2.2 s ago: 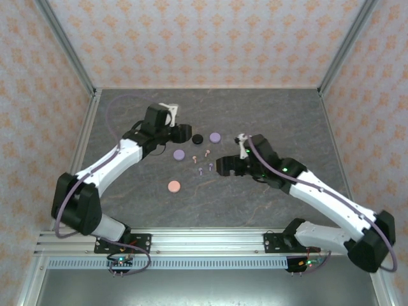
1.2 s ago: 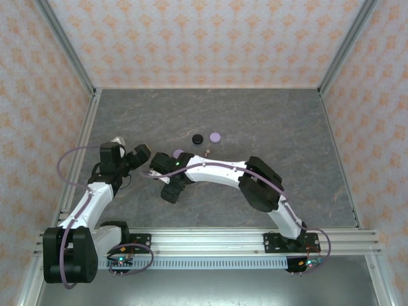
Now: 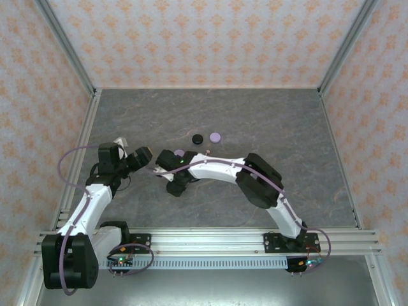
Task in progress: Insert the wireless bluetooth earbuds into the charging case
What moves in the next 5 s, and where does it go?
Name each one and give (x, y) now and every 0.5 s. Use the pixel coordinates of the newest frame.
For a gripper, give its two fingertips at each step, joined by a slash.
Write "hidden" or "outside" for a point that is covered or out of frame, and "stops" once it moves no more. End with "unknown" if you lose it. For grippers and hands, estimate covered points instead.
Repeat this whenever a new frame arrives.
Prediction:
pink charging case: hidden (188, 167) (196, 159) hidden hidden hidden hidden (191, 138) stops
robot's left gripper: (134, 161)/(149, 153) (160, 149)/(170, 144) (185, 147)/(193, 149) (196, 154)/(202, 157) (199, 158)/(201, 159) (198, 156)/(199, 157) (193, 135)/(195, 138) (189, 140)/(191, 143) stops
robot's right gripper: (175, 191)/(179, 182) (188, 167)/(193, 158) (196, 160)/(201, 149) (197, 158)/(203, 147) (199, 161)/(204, 150) (201, 164)/(214, 142) (214, 152)/(229, 135) (207, 141)/(219, 123) (197, 140)/(209, 122) (196, 135)/(208, 118) (193, 131)/(207, 116)

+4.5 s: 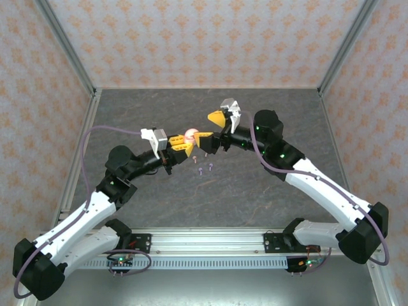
robot's right gripper: (196, 134)/(208, 118) (193, 131)/(207, 116) (210, 124)/(229, 113) (217, 131)/(238, 129) (210, 147)/(228, 147) (209, 153)/(221, 154) (206, 161)/(216, 161) (203, 153)/(213, 152) (203, 151)/(212, 151) (204, 151)/(210, 151) (206, 152)/(210, 151)

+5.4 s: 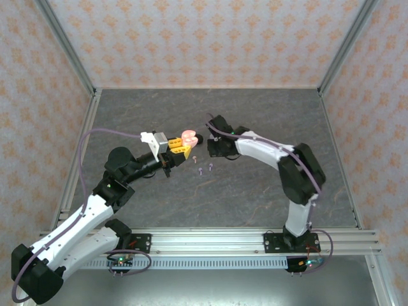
pink charging case: (189, 139) (200, 142) (203, 143) (203, 142) (202, 142) (202, 142) (198, 141) (193, 141) (189, 141) (185, 141) (184, 142)
pink earbud: hidden hidden (208, 141) hidden hidden (201, 142) (197, 142) (192, 142) (187, 142) (183, 143) (182, 143)
robot's left gripper: (188, 143)/(190, 146) (198, 146)/(199, 149) (202, 146)/(204, 149) (202, 146)/(204, 149) (201, 145)/(203, 148) (201, 145)/(203, 147) (200, 144)/(202, 147) (196, 143)/(198, 146) (188, 145)/(190, 148) (184, 146)/(186, 149) (184, 146)/(186, 149)
robot's right gripper: (213, 151)/(217, 151) (227, 125)/(231, 125) (211, 132)/(215, 131) (207, 132)/(210, 131) (207, 133)/(210, 132) (205, 135)/(208, 135) (202, 138)/(209, 136) (225, 124)/(237, 123) (210, 147)/(220, 147) (193, 157)/(200, 156) (192, 159)/(198, 158)

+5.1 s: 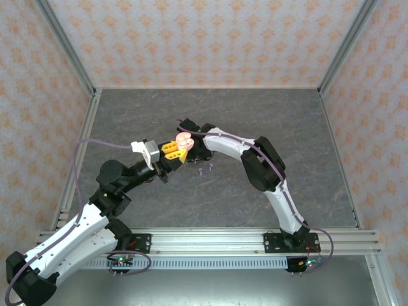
pink charging case: (184, 142) (185, 142) (188, 141) (194, 141) (202, 143) stops
pink earbud: (182, 143) (183, 143) (186, 142) (193, 142) (201, 143) (202, 143) (202, 143) (202, 143) hidden hidden hidden
pink earbud: (194, 159) (194, 159) hidden hidden (210, 142) hidden hidden hidden hidden hidden hidden
robot's left gripper: (184, 146)/(186, 149) (185, 146)/(187, 149) (186, 146)/(188, 149) (193, 144)/(194, 147) (202, 147)/(204, 149) stops
robot's right gripper: (192, 159)/(197, 158) (194, 159)/(197, 158) (204, 153)/(207, 152) (223, 128)/(226, 127) (211, 135)/(214, 134) (204, 136)/(208, 134) (203, 136)/(206, 134) (204, 137)/(208, 134) (203, 138)/(206, 135) stops

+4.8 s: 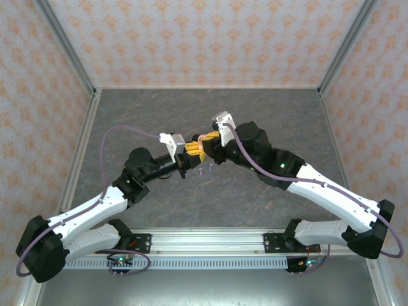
pink charging case: (205, 143) (205, 143) (205, 142) (205, 142) (205, 142) (206, 141) (208, 140) (209, 139) (204, 138) (194, 138) (185, 138)
robot's left gripper: (204, 147)/(206, 149) (204, 147)/(206, 149) (204, 146)/(205, 148) (205, 146)/(206, 149) (205, 146)/(207, 149) (206, 147)/(207, 150) (206, 147)/(207, 150) (206, 147)/(208, 150) (197, 129)/(199, 130) (184, 133)/(186, 133) (182, 140)/(185, 139)
robot's right gripper: (203, 139)/(207, 136) (200, 139)/(210, 133) (208, 131)/(218, 126) (202, 141)/(210, 137) (205, 140)/(219, 132) (198, 147)/(212, 138) (197, 145)/(208, 136) (205, 142)/(218, 132) (232, 133)/(252, 133) (230, 138)/(248, 139) (229, 138)/(247, 140)

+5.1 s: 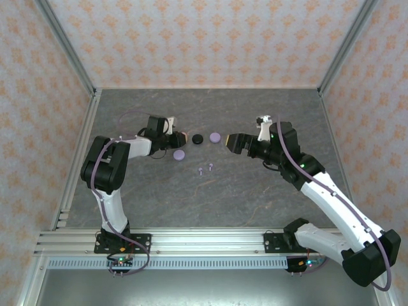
purple charging case: (179, 155) hidden hidden hidden hidden hidden hidden hidden hidden (193, 140) (193, 141)
robot's left gripper: (181, 140)/(185, 140) (172, 139)/(182, 137) (147, 128)/(160, 124) (135, 139)/(150, 133) (136, 140)/(150, 133) (135, 141)/(149, 133) (137, 140)/(150, 134) (157, 139)/(167, 137) (179, 140)/(186, 141) (190, 143)/(194, 144) (194, 145)/(195, 145)
robot's right gripper: (229, 139)/(247, 141) (224, 140)/(242, 139) (190, 153)/(206, 142) (178, 162)/(189, 147) (177, 163)/(185, 150) (177, 162)/(183, 153) (182, 161)/(187, 154) (190, 146)/(196, 137) (192, 144)/(198, 134) (191, 147)/(196, 136) (191, 151)/(198, 137)

